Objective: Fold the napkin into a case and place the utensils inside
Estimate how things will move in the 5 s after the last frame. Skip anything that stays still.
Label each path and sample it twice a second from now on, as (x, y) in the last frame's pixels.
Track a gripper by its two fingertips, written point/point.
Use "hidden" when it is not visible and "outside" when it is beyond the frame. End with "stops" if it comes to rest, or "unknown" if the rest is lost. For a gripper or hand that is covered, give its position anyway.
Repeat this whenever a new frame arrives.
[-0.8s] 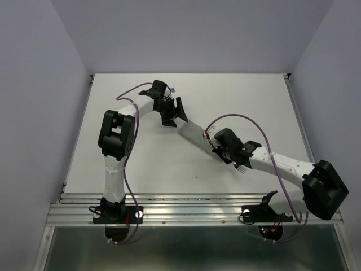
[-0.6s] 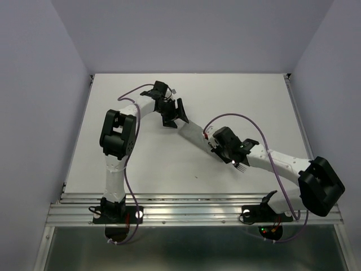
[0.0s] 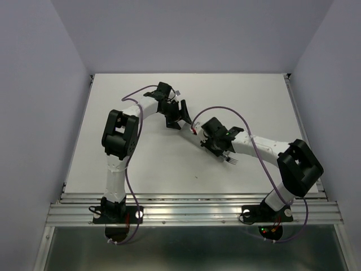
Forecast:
silver fork: (217, 153) (215, 152) (212, 150) (208, 146) stops
robot's right gripper: (215, 151)/(216, 150) (212, 150)/(213, 150) (209, 147)/(210, 146) (205, 144)/(205, 143) (203, 142)/(204, 142) (202, 142)/(204, 141) (203, 141)/(206, 138) (211, 142)/(214, 140) (230, 138)/(230, 138) (235, 149)/(235, 149) (231, 152)/(231, 152)

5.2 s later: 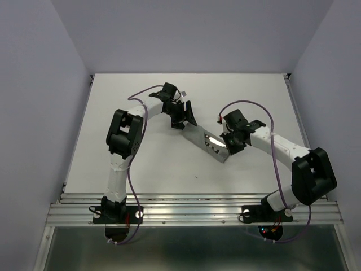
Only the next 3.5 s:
robot's left gripper: (187, 129)/(197, 125) (187, 129)/(197, 125) (187, 129)/(197, 125) (187, 129)/(197, 125) (187, 129)/(197, 125) (185, 129)/(196, 125) (170, 106)/(184, 103) (160, 91)/(176, 90)
robot's right gripper: (230, 153)/(230, 153) (229, 158)/(229, 158) (228, 159)/(228, 159) (227, 159)/(227, 159) (225, 156)/(225, 156) (231, 143)/(241, 139) (258, 120)/(278, 126) (273, 111)/(290, 123)

